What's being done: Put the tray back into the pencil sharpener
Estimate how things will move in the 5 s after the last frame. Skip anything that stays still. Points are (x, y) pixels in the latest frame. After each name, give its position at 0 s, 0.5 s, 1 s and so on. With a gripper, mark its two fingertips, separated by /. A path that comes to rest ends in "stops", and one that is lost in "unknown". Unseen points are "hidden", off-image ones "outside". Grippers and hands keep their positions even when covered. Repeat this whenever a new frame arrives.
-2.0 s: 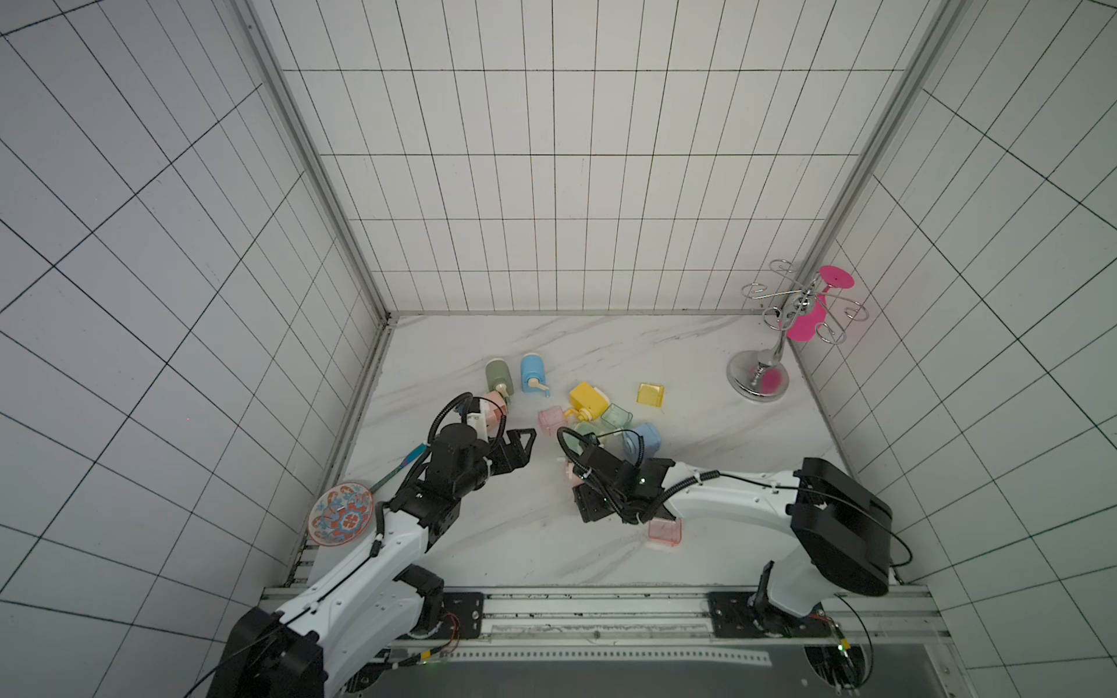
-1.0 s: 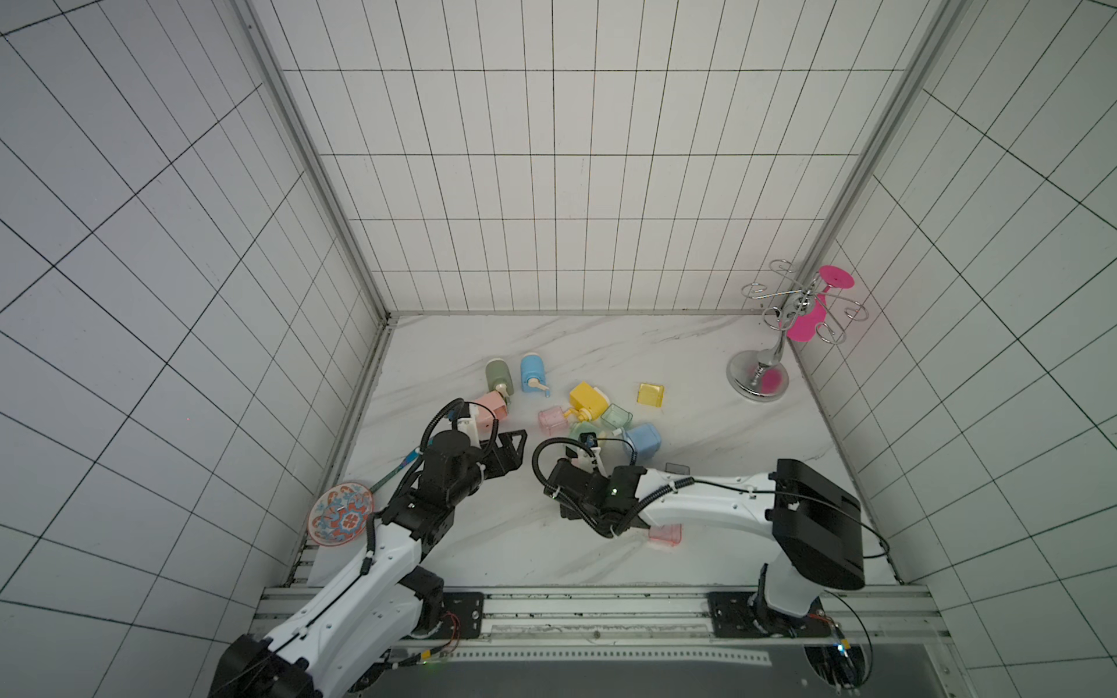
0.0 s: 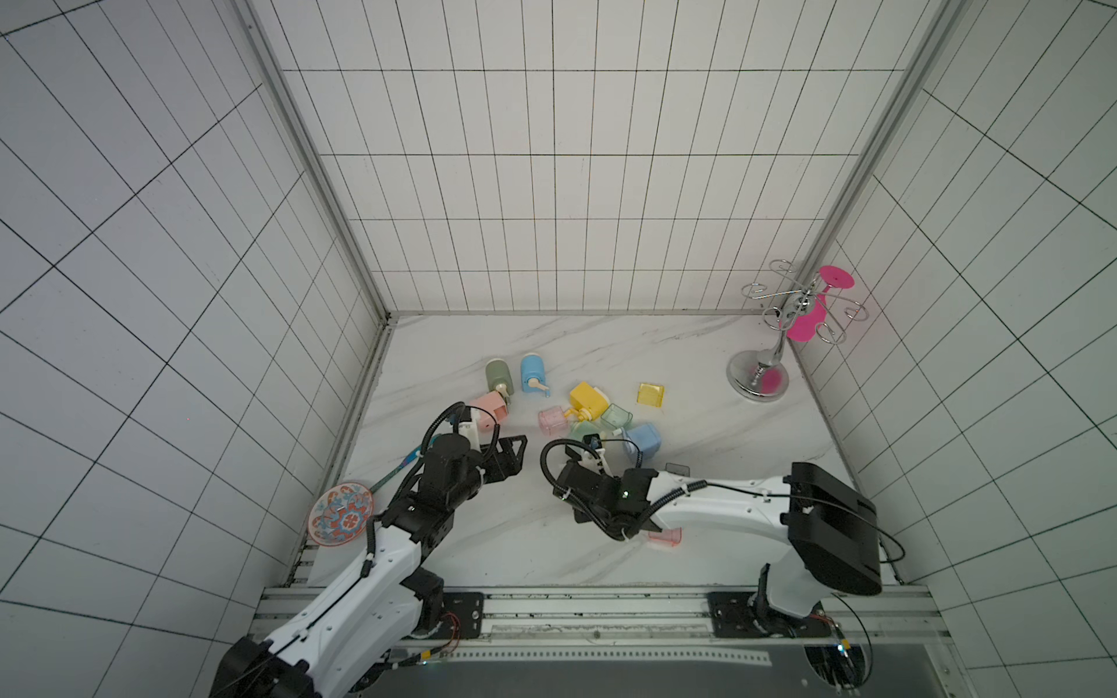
pink pencil sharpener: hidden (581, 501) hidden hidden (585, 473) (581, 470) (576, 466) (574, 483) (546, 553) stops
left gripper: (527, 436)/(518, 468) (547, 449)/(532, 476) (554, 451)/(538, 478) (556, 449)/(539, 477) (572, 454)/(547, 482) (579, 459)/(554, 485) (581, 464)/(562, 487) (583, 466)/(553, 492) (569, 464)/(539, 499) (536, 444)/(521, 482) (484, 433)/(487, 470)
right gripper: (569, 468)/(558, 496) (584, 483)/(576, 513) (588, 488)/(581, 518) (588, 484)/(578, 513) (596, 469)/(579, 503) (595, 462)/(576, 497) (590, 462)/(569, 494) (592, 468)/(569, 504) (627, 471)/(600, 511) (593, 499)/(578, 543) (541, 544)/(532, 585)

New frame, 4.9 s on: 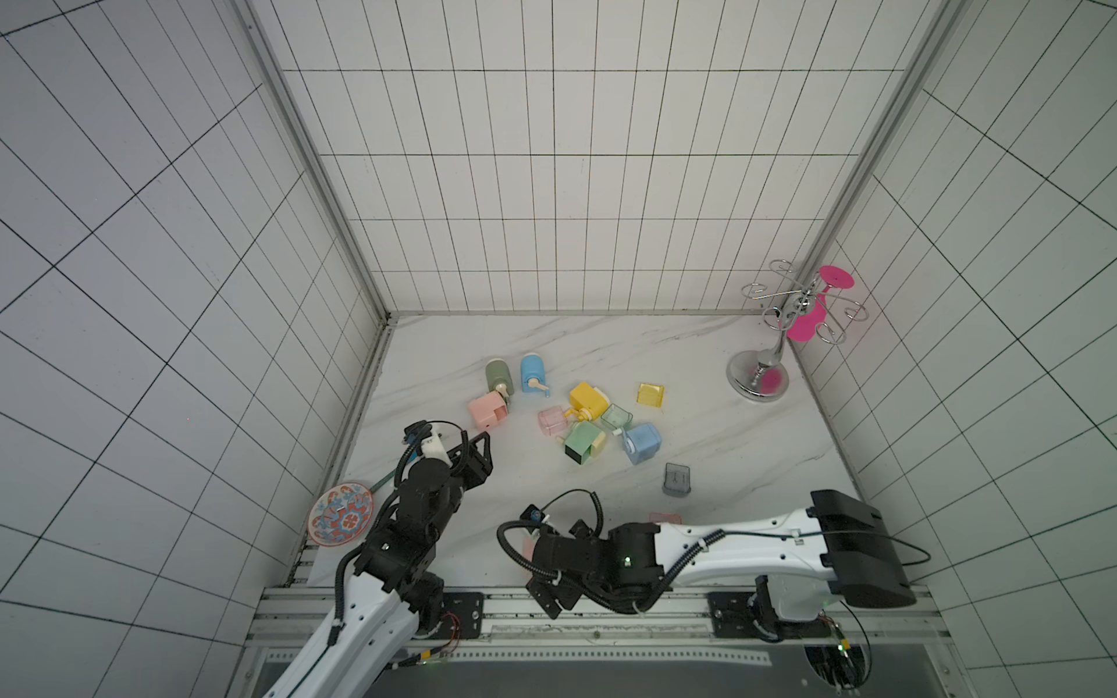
pink pencil sharpener: (545, 557) hidden (562, 529) (561, 529) (562, 527) (584, 522) (597, 529) (590, 529) (587, 518) (590, 514) (597, 518)
left gripper: (487, 433)/(489, 469) (473, 436)/(480, 471) (489, 436)/(490, 474) (501, 435)/(496, 475) (511, 422)/(502, 466) (549, 441)/(548, 503) (588, 478)/(578, 548) (592, 503)/(578, 544) (593, 497)/(582, 537) (597, 496)/(588, 535) (602, 499)/(594, 539)
right gripper: (543, 546)/(532, 588) (536, 536)/(532, 572) (549, 504)/(566, 553) (547, 489)/(568, 545) (557, 480)/(570, 543) (596, 493)/(594, 532) (616, 504)/(609, 532) (607, 503)/(602, 532) (637, 477)/(644, 506) (666, 471)/(675, 497) (685, 484)/(685, 509)

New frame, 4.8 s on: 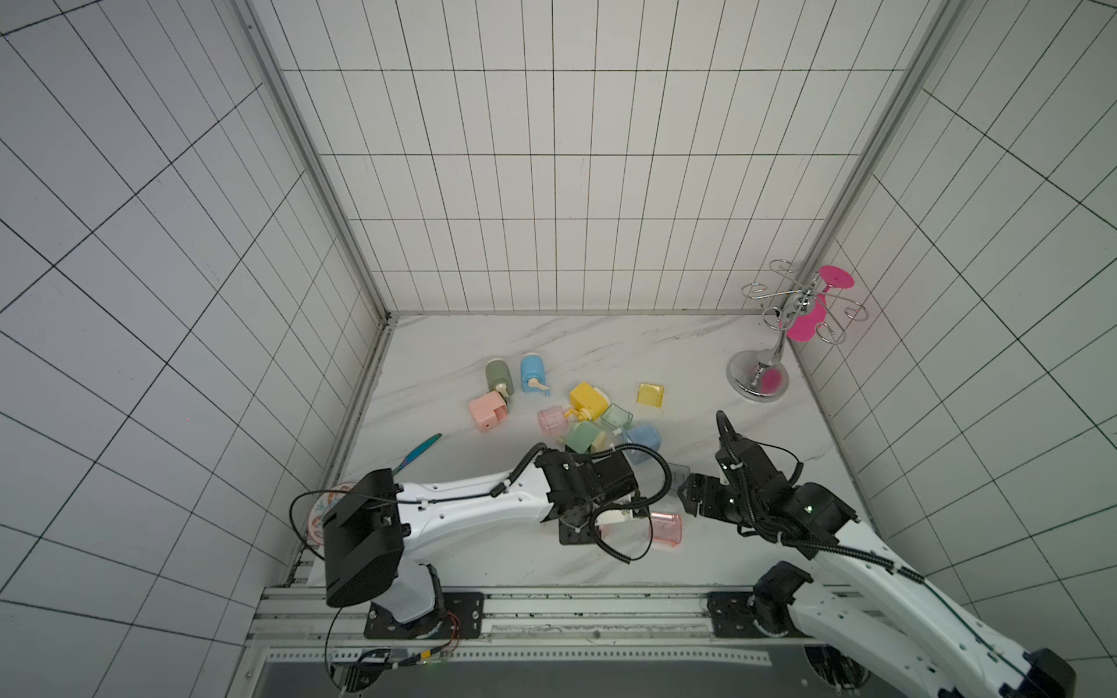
clear pink tray: (665, 530) (665, 530) (665, 530) (665, 530) (665, 530) (665, 530) (662, 530) (656, 530) (653, 530) (641, 530) (631, 530)
right gripper: (684, 483)/(684, 508) (685, 485)/(686, 510) (687, 487)/(688, 513) (686, 490)/(689, 515) (677, 502)/(680, 525) (670, 509)/(673, 532) (666, 511)/(669, 533) (661, 513)/(665, 534) (658, 515)/(661, 536) (645, 514)/(648, 536) (635, 513)/(637, 536)

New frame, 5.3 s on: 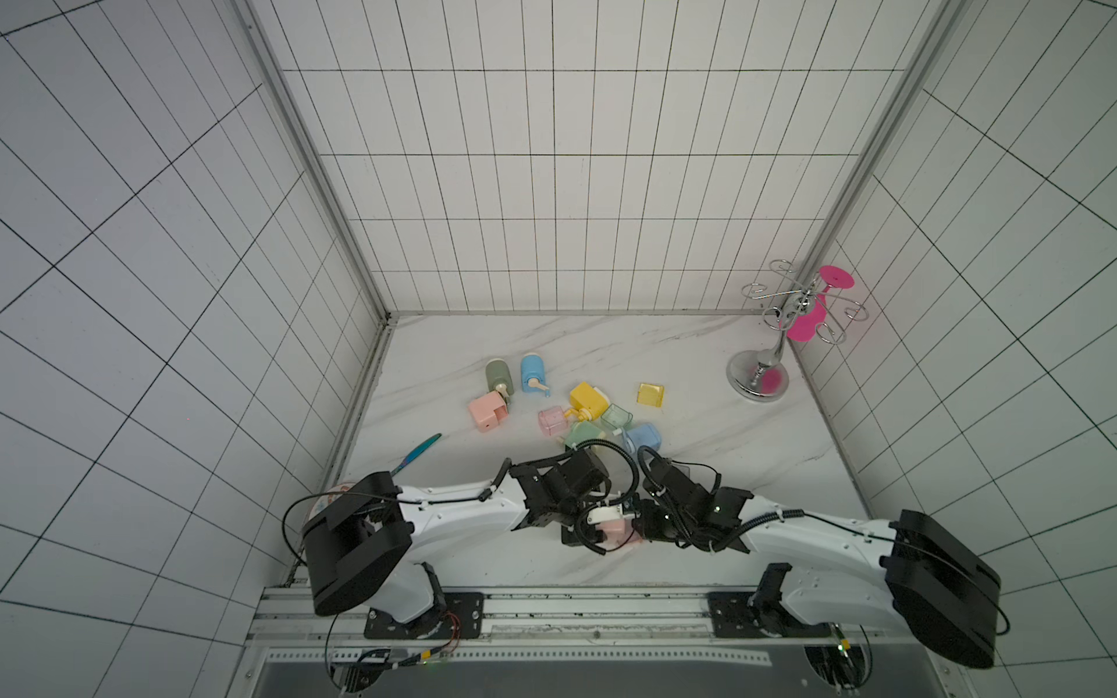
pink pencil sharpener: (609, 527) (609, 527) (609, 527) (611, 527) (612, 526) (610, 522) (608, 519) (593, 491) (578, 462) hidden hidden
clear pink tray: (630, 530) (630, 530) (628, 530) (625, 529) (623, 527) (620, 524) (615, 521) (611, 511) hidden hidden hidden
left gripper: (609, 506)/(606, 543) (609, 506)/(606, 543) (609, 506)/(606, 543) (611, 506)/(607, 543) (612, 505)/(609, 541) (610, 502)/(608, 540) (608, 500)/(607, 538) (592, 474)/(597, 513) (527, 432)/(543, 454) (454, 403)/(483, 402) (450, 388)/(481, 386)
right gripper: (635, 513)/(637, 536) (637, 513)/(639, 536) (635, 513)/(637, 536) (635, 513)/(637, 534) (640, 514)/(641, 533) (648, 513)/(653, 532) (658, 512)/(666, 531) (666, 515)/(674, 533) stops

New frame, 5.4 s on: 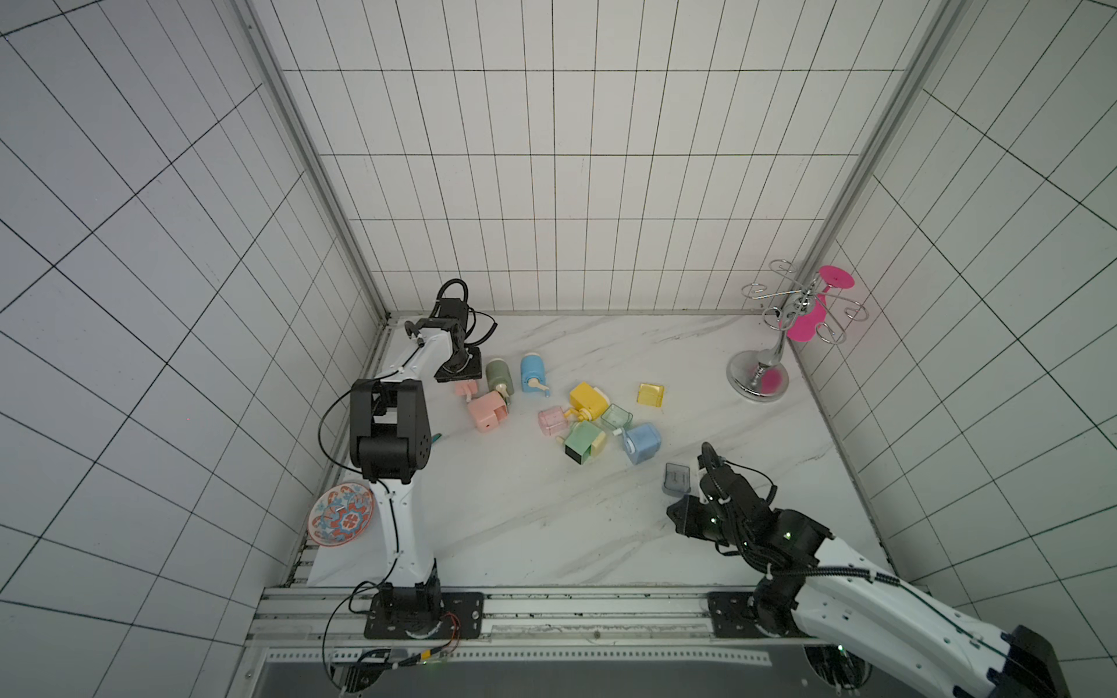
left gripper: (447, 377)/(480, 373) (447, 382)/(480, 379) (447, 387)/(480, 384) (443, 389)/(483, 386) (440, 363)/(478, 359) (469, 363)/(475, 400) (459, 378)/(463, 412) (447, 393)/(452, 421) stops
right gripper: (667, 510)/(675, 530) (667, 510)/(675, 530) (667, 510)/(675, 530) (667, 510)/(675, 530) (667, 508)/(677, 530) (645, 485)/(658, 511) (589, 453)/(599, 478) (536, 423)/(545, 447) (528, 414)/(537, 438) stops

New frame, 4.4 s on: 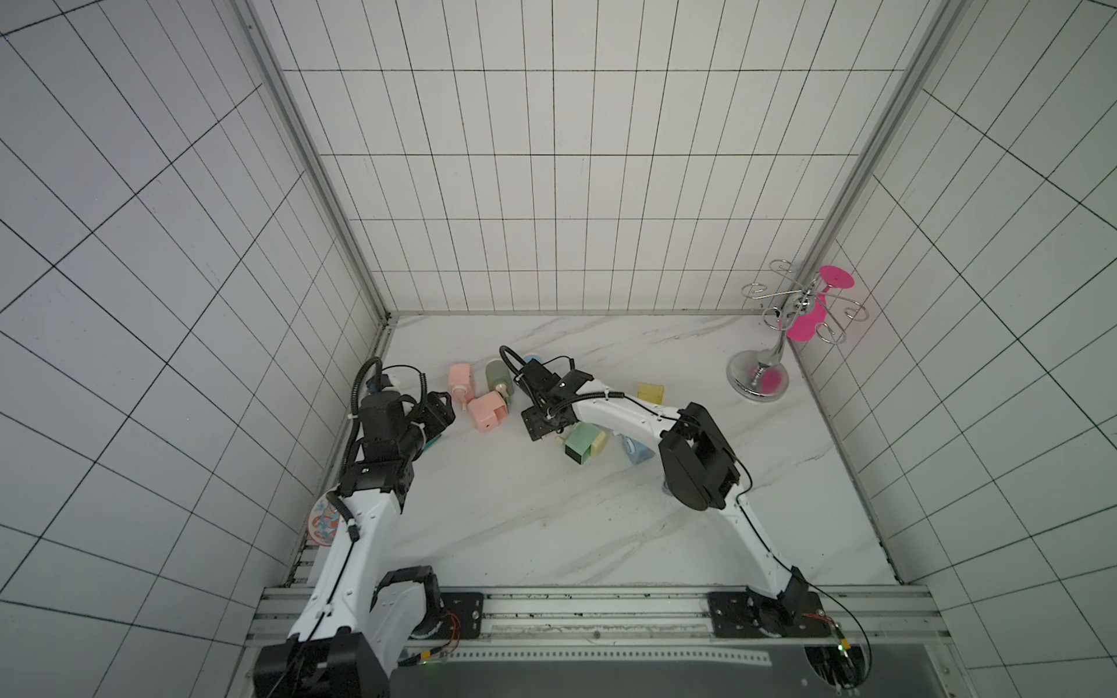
left gripper: (449, 393)/(454, 421) (449, 392)/(454, 421) (453, 390)/(456, 420) (482, 389)/(473, 421) (536, 407)/(518, 439) (552, 413)/(540, 448) (565, 418)/(557, 454) (567, 422)/(557, 456) (570, 425)/(557, 459) (569, 427)/(558, 454) (573, 466)/(567, 490)
right gripper: (524, 414)/(534, 440) (524, 414)/(534, 440) (526, 413)/(536, 439) (537, 414)/(549, 441) (578, 427)/(562, 445) (581, 424)/(559, 448) (581, 422)/(556, 451) (576, 420)/(554, 452) (570, 417)/(552, 454) (579, 418)/(557, 465) (641, 422)/(610, 453)

